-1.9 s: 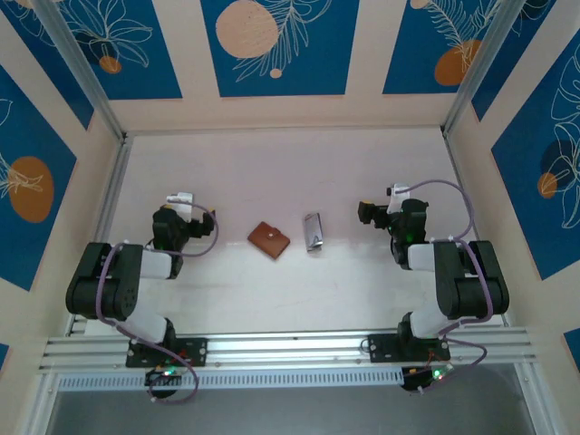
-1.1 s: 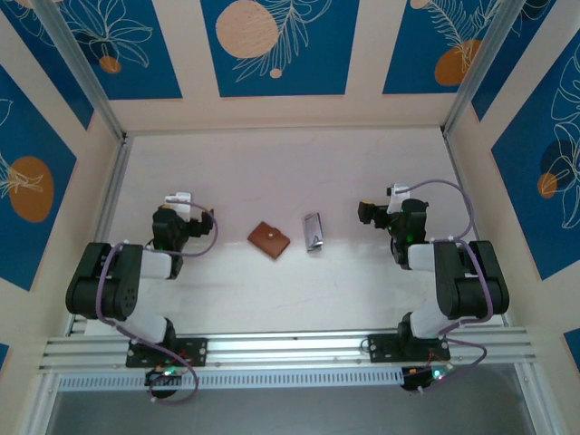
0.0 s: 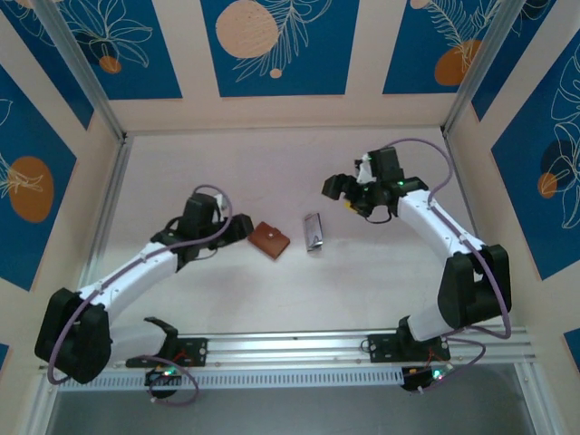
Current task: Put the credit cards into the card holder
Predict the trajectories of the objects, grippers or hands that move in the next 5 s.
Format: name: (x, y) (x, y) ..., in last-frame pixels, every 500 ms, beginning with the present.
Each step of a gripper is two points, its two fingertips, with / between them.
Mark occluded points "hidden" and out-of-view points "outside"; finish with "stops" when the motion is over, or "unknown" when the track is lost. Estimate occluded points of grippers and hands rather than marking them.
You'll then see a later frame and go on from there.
robot's left gripper: (236, 230)/(250, 224) (256, 250)/(261, 246) (254, 233)/(259, 230) (260, 208)/(261, 208) (263, 218)/(263, 218) (263, 219)/(263, 219) stops
robot's right gripper: (325, 192)/(345, 203) (300, 214)/(316, 216) (288, 222)/(300, 220) (278, 221)/(288, 219) (274, 224)/(284, 222) (272, 227)/(283, 224) (271, 228)/(283, 225) (269, 230)/(283, 226) (271, 229)/(277, 226) (274, 227)/(274, 227) (289, 222)/(298, 221)

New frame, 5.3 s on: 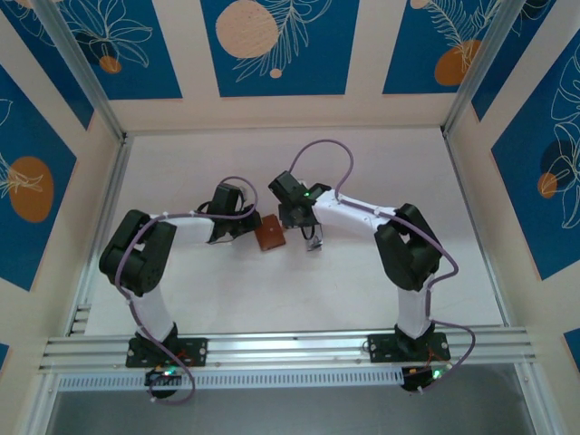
robot's left gripper: (260, 221)/(260, 221) (261, 222)/(261, 222) (261, 222)/(261, 222) (263, 228)/(264, 228) (253, 234)/(253, 234) (254, 240)/(254, 240) stops
robot's right gripper: (291, 218)/(299, 217) (270, 217)/(271, 217) (287, 225)/(287, 225) (281, 228)/(281, 228) (280, 229)/(281, 229) (281, 231)/(281, 231) (280, 230)/(280, 230) (284, 230)/(284, 230) (288, 233)/(292, 233) (286, 233)/(286, 233) (285, 232)/(285, 232)

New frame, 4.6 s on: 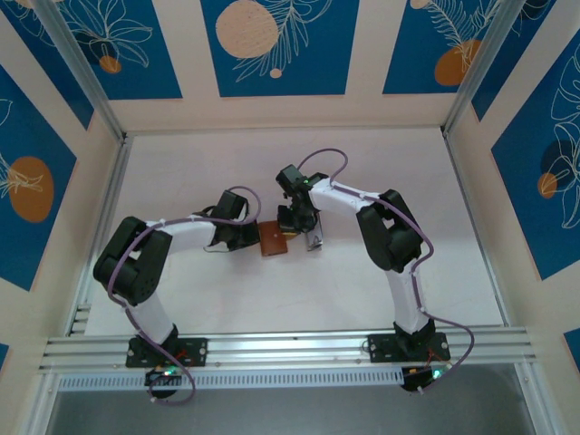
brown leather card holder: (273, 238) (273, 237) (272, 237) (271, 237) (256, 245) (246, 254) (236, 256) (225, 263) stops
robot's left gripper: (259, 240)/(259, 240) (259, 240)/(259, 240) (259, 240)/(259, 240) (255, 240)/(255, 240) (235, 254)/(235, 254) (218, 248)/(219, 248) (210, 249)/(210, 249) (196, 253)/(197, 253) (209, 236)/(210, 235) (209, 238)/(210, 238) (206, 251)/(206, 251)
robot's right gripper: (286, 233)/(286, 233) (283, 230)/(284, 230) (274, 226)/(276, 226) (261, 227)/(263, 228) (252, 240)/(255, 240) (242, 251)/(245, 251) (228, 254)/(231, 254) (219, 263)/(222, 262) stops

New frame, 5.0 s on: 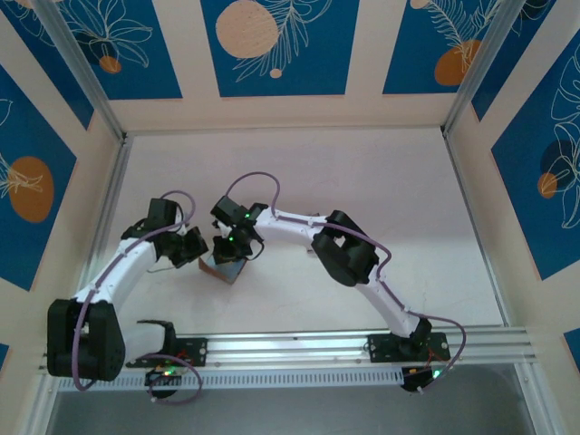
brown leather card holder: (224, 264) (226, 265) (238, 266) (256, 258) (262, 254) (262, 254) (263, 254) (264, 253) stops
robot's left gripper: (206, 251)/(206, 251) (207, 273)/(207, 273) (217, 273)/(217, 273) (235, 249)/(235, 249) (249, 234)/(249, 234) (251, 251)/(251, 251) (251, 253)/(251, 253) (255, 253)/(255, 253) (256, 252)/(256, 252) stops
robot's right gripper: (220, 262)/(223, 262) (225, 257)/(228, 257) (240, 252)/(243, 253) (268, 251)/(270, 252) (275, 252)/(277, 253) (277, 250)/(279, 251) (279, 240)/(287, 241) (321, 216)/(328, 217) (321, 216)/(327, 216) (314, 218)/(321, 218) (312, 220)/(320, 219)

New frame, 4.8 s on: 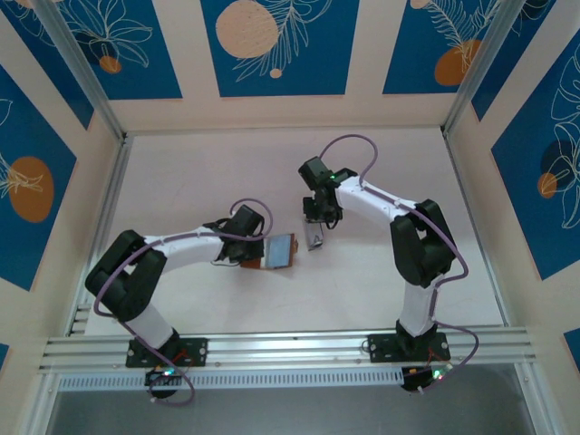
light grey credit card: (314, 229) (312, 230) (311, 230) (307, 231) (299, 232) (291, 233) (284, 240) (279, 250) (279, 246) (284, 239) (288, 239)
robot's left gripper: (257, 252)/(257, 252) (260, 250)/(260, 250) (260, 250)/(260, 250) (260, 250)/(260, 250) (260, 250)/(260, 250) (261, 253)/(261, 253) (261, 257)/(261, 257) (260, 259)/(260, 259) (252, 264)/(252, 264) stops
robot's right gripper: (313, 219)/(320, 218) (312, 222)/(319, 221) (312, 223)/(317, 223) (312, 225)/(313, 224) (313, 222)/(313, 222) (299, 209)/(299, 209) (278, 236)/(278, 236) (279, 246)/(279, 246) (281, 243)/(281, 243) (285, 237)/(285, 237) (289, 234)/(289, 234)

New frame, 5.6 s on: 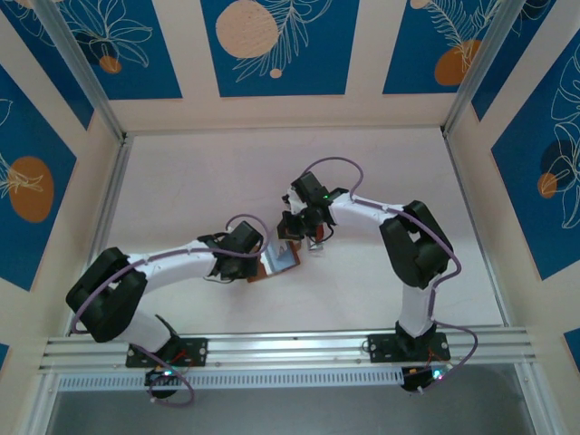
light grey credit card: (279, 243) (283, 245) (289, 242) (293, 239) (291, 234) (289, 237) (282, 241) (279, 243) (279, 245) (283, 242) (292, 235)
robot's left gripper: (248, 270)/(248, 270) (260, 247)/(260, 247) (257, 260)/(257, 260) (259, 259)/(259, 259) (261, 258)/(261, 258) (261, 258)/(261, 258) (261, 258)/(261, 258) (258, 258)/(264, 257) (260, 259)/(272, 261) (267, 260)/(269, 261) (272, 261)/(272, 261)
robot's right gripper: (279, 237)/(279, 237) (283, 238)/(283, 238) (291, 231)/(291, 231) (292, 234)/(293, 234) (290, 227)/(291, 227) (291, 232)/(291, 232) (284, 235)/(285, 235) (280, 235)/(280, 236) (278, 239)/(278, 239) (278, 238)/(278, 238) (289, 227)/(289, 227)

